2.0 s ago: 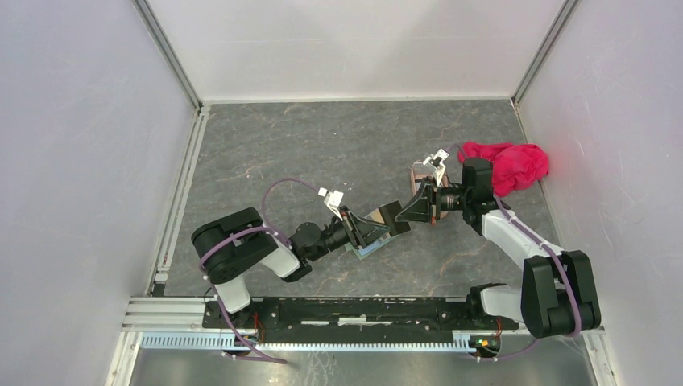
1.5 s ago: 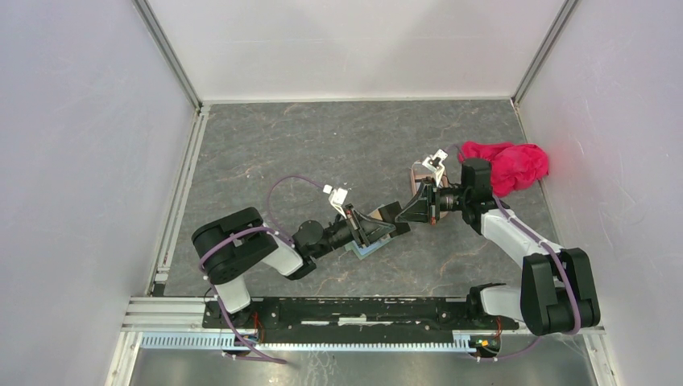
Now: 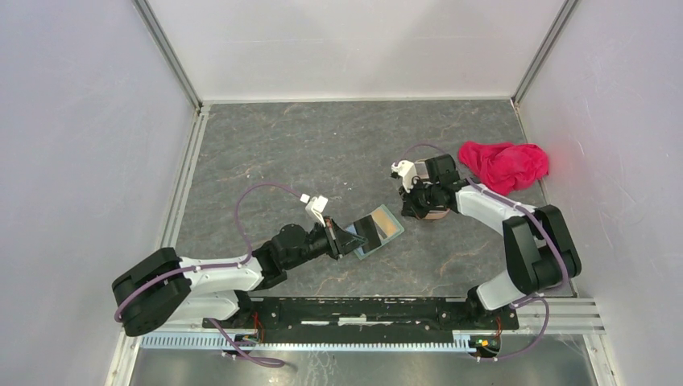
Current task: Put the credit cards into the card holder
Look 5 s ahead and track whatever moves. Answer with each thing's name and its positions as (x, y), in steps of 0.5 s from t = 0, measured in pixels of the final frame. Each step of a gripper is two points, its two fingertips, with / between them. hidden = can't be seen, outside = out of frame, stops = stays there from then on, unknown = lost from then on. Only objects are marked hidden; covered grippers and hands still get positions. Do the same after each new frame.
robot's right gripper: (402, 213)/(402, 213) (400, 225)/(400, 225) (398, 230)/(398, 230) (396, 223)/(396, 222) (390, 228)/(390, 228) stops

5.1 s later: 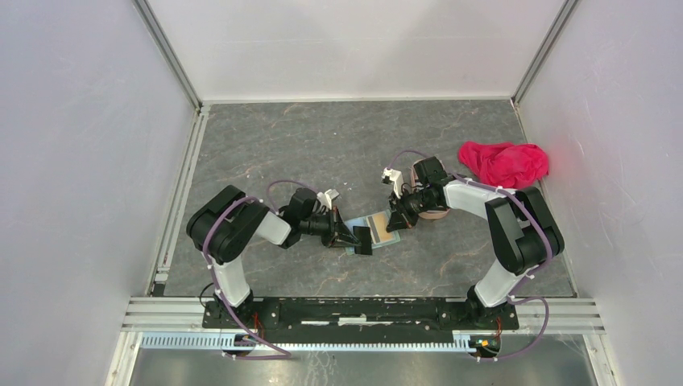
black credit card: (363, 240) (364, 240) (364, 237) (365, 232) (365, 229) (369, 229) (371, 230) (371, 230) stops
robot's left gripper: (360, 244)/(360, 244) (361, 244)/(361, 244) (362, 240)/(362, 240) (363, 234)/(363, 234) (364, 233)/(364, 233) (368, 234)/(368, 234) (369, 236)/(371, 235) stops
robot's right gripper: (387, 229)/(388, 229) (387, 229)/(388, 229) (387, 229)/(388, 229) (387, 229)/(387, 229) (387, 229)/(387, 229) (387, 229)/(387, 229) (387, 229)/(387, 229) (387, 229)/(387, 228) (387, 229)/(387, 228) (389, 222)/(389, 221) (399, 219)/(399, 219)

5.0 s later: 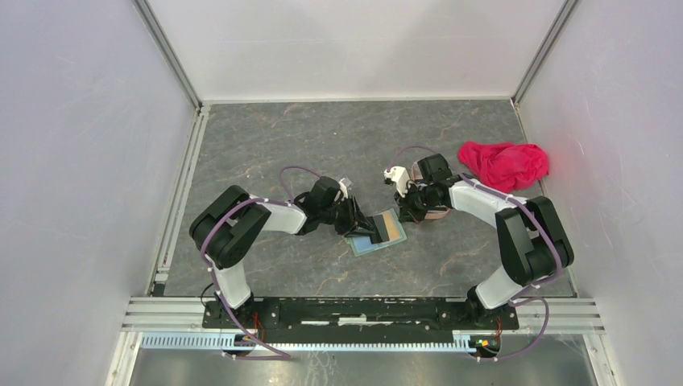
robot's left gripper: (371, 234)/(375, 231) (368, 235)/(374, 232) (366, 237)/(372, 235) (370, 236)/(374, 234) (376, 235)/(380, 234) (370, 222)/(376, 221) (334, 178)/(357, 190) (338, 176)/(361, 192) (345, 180)/(366, 198) stops
robot's right gripper: (399, 219)/(399, 219) (399, 221)/(399, 221) (398, 222)/(398, 222) (395, 225)/(395, 225) (393, 226)/(393, 226) (400, 213)/(402, 208) (407, 196)/(406, 166) (417, 182)/(414, 156) (428, 166)/(428, 141) (426, 169)/(425, 146) (425, 172)/(424, 152)

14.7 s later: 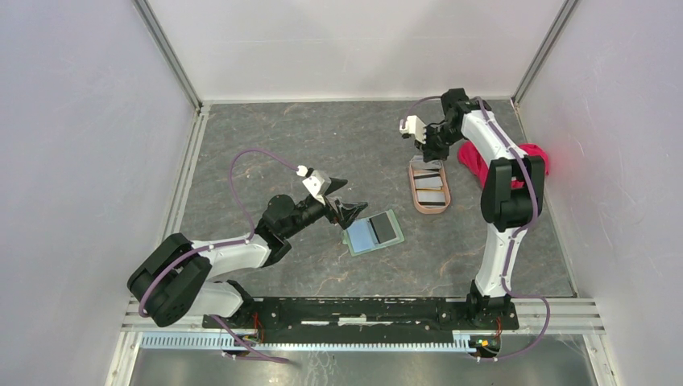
robot's left gripper: (349, 182)/(366, 202) (348, 182)/(366, 203) (349, 182)/(366, 203) (348, 182)/(366, 203) (348, 182)/(365, 202) (347, 181)/(365, 201) (354, 173)/(370, 188) (359, 164)/(377, 170) (386, 130)/(405, 145) (388, 146)/(407, 158) (391, 150)/(408, 164)
robot's right gripper: (424, 160)/(424, 160) (429, 156)/(429, 156) (428, 164)/(428, 161) (427, 160)/(427, 158) (427, 161)/(431, 143) (427, 169)/(428, 148) (428, 165)/(430, 144) (430, 169)/(437, 143) (436, 175)/(444, 152) (434, 189)/(439, 160) (437, 177)/(441, 148)

